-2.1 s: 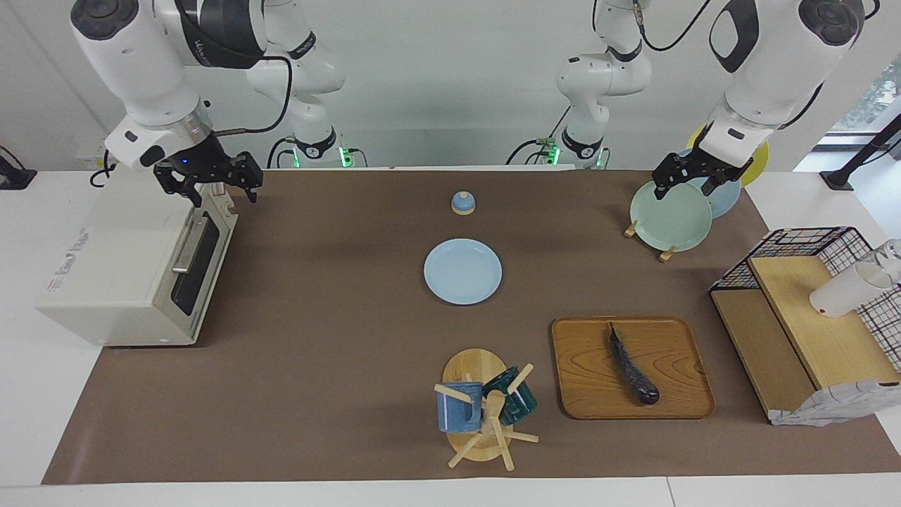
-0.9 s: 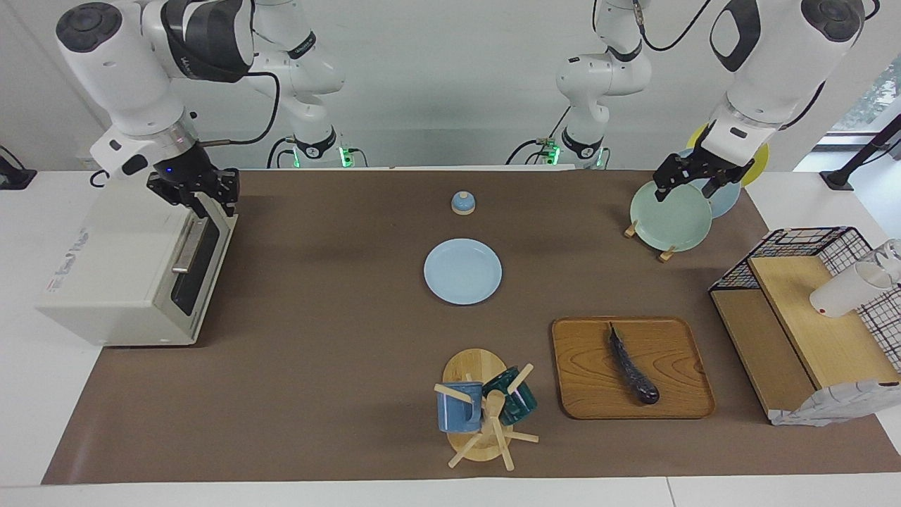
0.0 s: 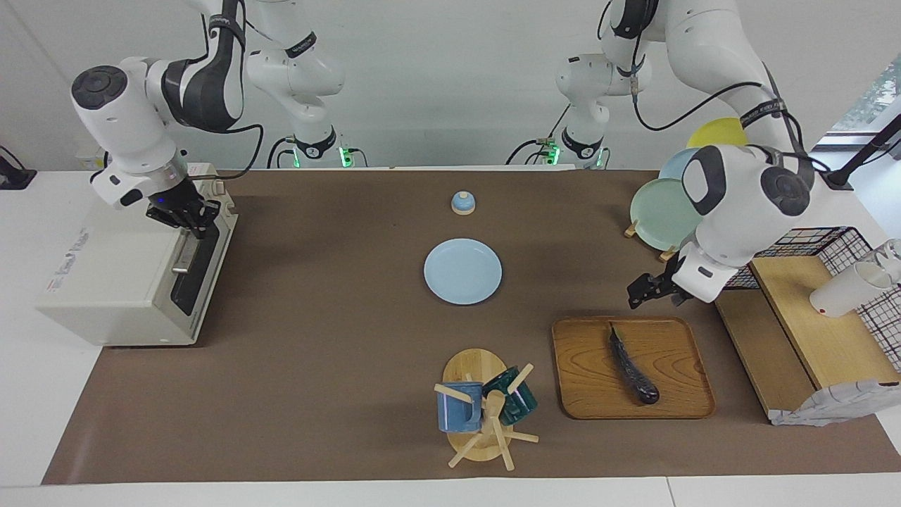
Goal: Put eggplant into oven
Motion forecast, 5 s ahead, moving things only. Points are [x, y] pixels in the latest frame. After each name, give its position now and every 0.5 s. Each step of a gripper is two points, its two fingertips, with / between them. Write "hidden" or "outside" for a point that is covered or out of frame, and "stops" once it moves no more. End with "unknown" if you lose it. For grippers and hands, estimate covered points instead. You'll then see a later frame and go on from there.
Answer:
dark purple eggplant: [632, 369] [632, 369] [632, 369] [630, 370] [609, 337] [567, 283] [482, 268] [462, 272] stops
oven door with glass window: [198, 266] [202, 266] [219, 270] [240, 281] stops
robot's left gripper: [634, 311]/[673, 307] [615, 359]/[652, 355] [608, 363]/[640, 360] [618, 364]/[628, 363] [613, 347]/[622, 344] [552, 274]/[562, 271] [462, 263]/[472, 262] [449, 270]/[461, 269] [492, 266]/[529, 263] [589, 280]/[627, 278] [633, 266]/[674, 263]
robot's right gripper: [199, 237]/[199, 237] [220, 243]/[220, 243] [259, 263]/[259, 263] [281, 281]/[281, 281] [284, 284]/[284, 284] [292, 277]/[292, 277] [310, 269]/[311, 269] [330, 265]/[332, 265] [355, 262]/[361, 261] [479, 248]/[486, 247] [502, 271]/[512, 269]

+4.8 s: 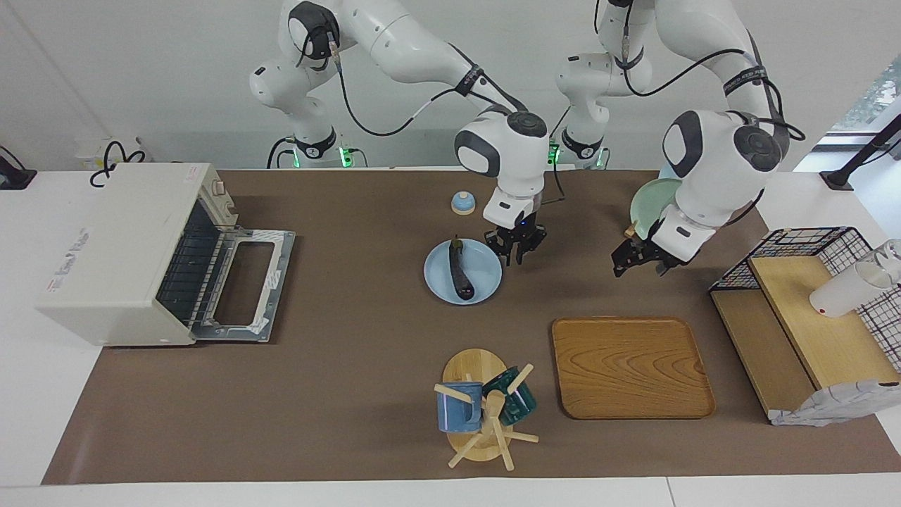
dark purple eggplant: [459, 272] [462, 272] [458, 271] [431, 266] [316, 262] [215, 260] [180, 263] [183, 263] [202, 263] stops
light blue plate: [462, 270] [462, 270] [460, 268] [434, 265] [324, 261] [229, 260] [197, 265] stops
robot's left gripper: [621, 275]/[660, 272] [653, 238]/[697, 234] [654, 209]/[698, 206] [647, 207]/[691, 204] stops
robot's right gripper: [507, 266]/[518, 265] [492, 267]/[504, 265] [488, 266]/[497, 265] [468, 259]/[469, 259] [366, 266]/[367, 266] [254, 250]/[255, 250] [238, 261]/[239, 261] [229, 258]/[243, 258] [272, 258]/[274, 258] [298, 293]/[299, 293] [295, 293]/[295, 293]

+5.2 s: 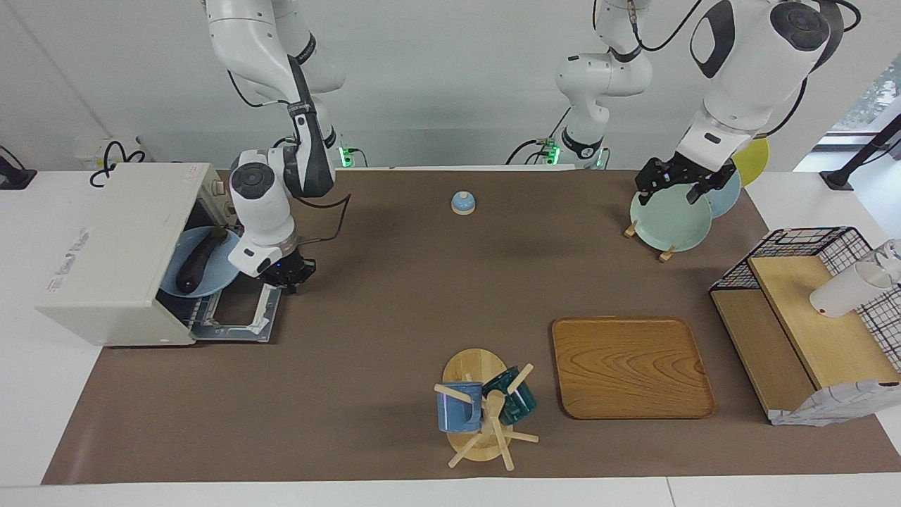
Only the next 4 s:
light blue plate: [200, 262] [199, 262] [187, 261] [170, 261] stops
oven door with glass window: [245, 286] [242, 283] [223, 273] [198, 266] stops
robot's right gripper: [291, 293]/[292, 293] [284, 291]/[285, 291] [249, 265]/[250, 265] [189, 244]/[190, 244] [209, 219]/[220, 218] [196, 217]/[245, 212] stops

